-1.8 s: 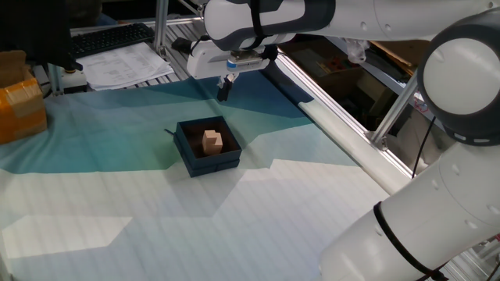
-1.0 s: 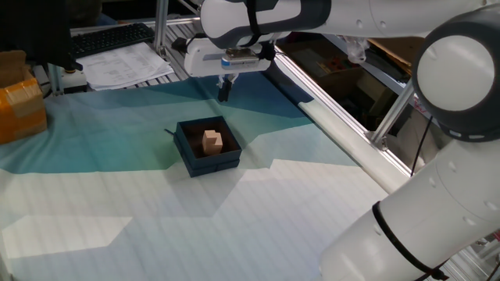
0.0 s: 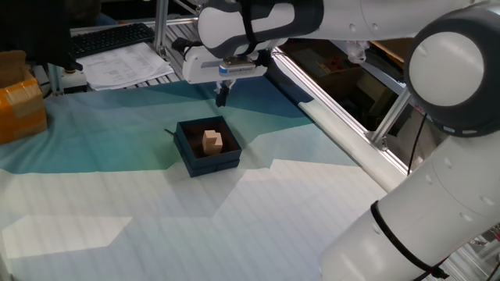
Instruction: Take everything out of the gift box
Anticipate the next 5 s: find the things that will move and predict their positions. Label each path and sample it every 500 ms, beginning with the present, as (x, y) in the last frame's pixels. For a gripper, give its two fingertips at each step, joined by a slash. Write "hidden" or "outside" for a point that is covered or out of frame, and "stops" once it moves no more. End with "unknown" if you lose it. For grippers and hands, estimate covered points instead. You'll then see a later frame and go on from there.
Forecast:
robot gripper: (218, 106)/(222, 106) (216, 109)/(220, 109) (216, 114)/(220, 115) (216, 119)/(220, 119) (216, 119)/(220, 119) (216, 119)/(220, 119) (216, 119)/(220, 119) (213, 120)/(217, 121) (212, 121)/(215, 121) stops

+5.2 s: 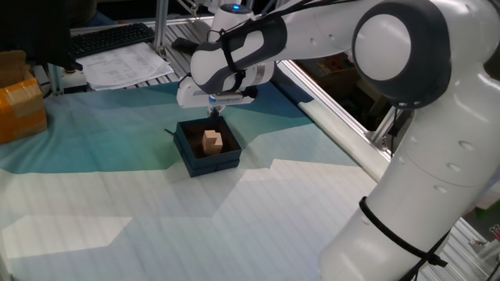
robot gripper: (210, 125)/(214, 125) (210, 127)/(214, 127) (209, 132)/(213, 132) (209, 134)/(213, 134) (209, 135)/(213, 135) (206, 136)/(216, 135) (199, 137)/(224, 135) (196, 137)/(227, 134) (196, 139)/(226, 136) stops

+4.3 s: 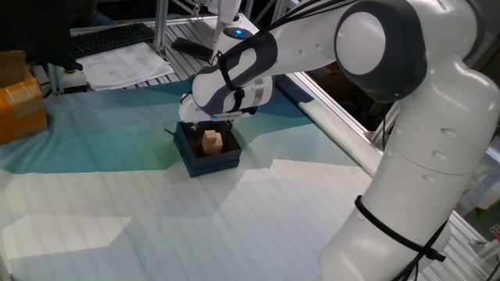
small wooden cube: (209, 137) (209, 137) (209, 137) (209, 137) (210, 137) (210, 137) (209, 136) (207, 135) (201, 136) (194, 138) (190, 139)
robot gripper: (195, 140)/(226, 137) (197, 140)/(224, 137) (199, 141)/(221, 138) (201, 141)/(219, 139) (204, 140)/(216, 139) (204, 140)/(216, 139) (203, 139)/(216, 137) (200, 138)/(213, 137) (194, 140)/(208, 139) (187, 141)/(201, 141) (181, 142)/(197, 142)

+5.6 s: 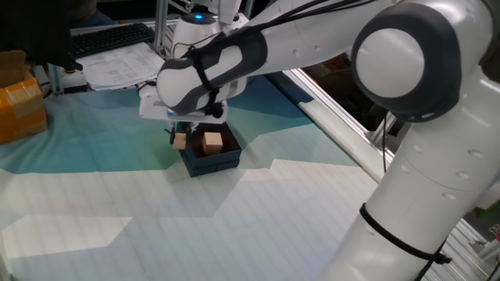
small wooden cube: (180, 141) (177, 144) (177, 148) (177, 149) (178, 156) (179, 162) (180, 166) stops
robot gripper: (171, 144)/(187, 144) (169, 146)/(184, 147) (169, 149)/(184, 151) (168, 149)/(184, 151) (165, 149)/(188, 151) (161, 148)/(192, 152) (159, 148)/(195, 152) (159, 148)/(196, 151) (159, 144)/(197, 148) (162, 137)/(198, 140) (163, 137)/(201, 139)

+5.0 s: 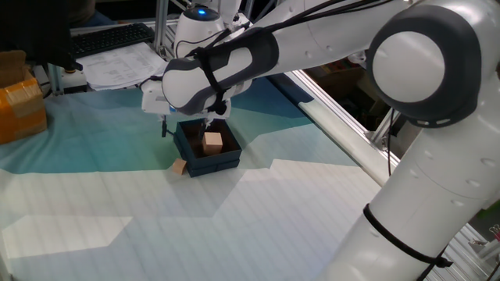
robot gripper: (163, 137)/(201, 139) (166, 135)/(204, 137) (182, 129)/(218, 128) (195, 125)/(227, 124) (199, 126)/(230, 125) (201, 127)/(230, 126) (199, 130)/(230, 130) (197, 137)/(228, 137) stops

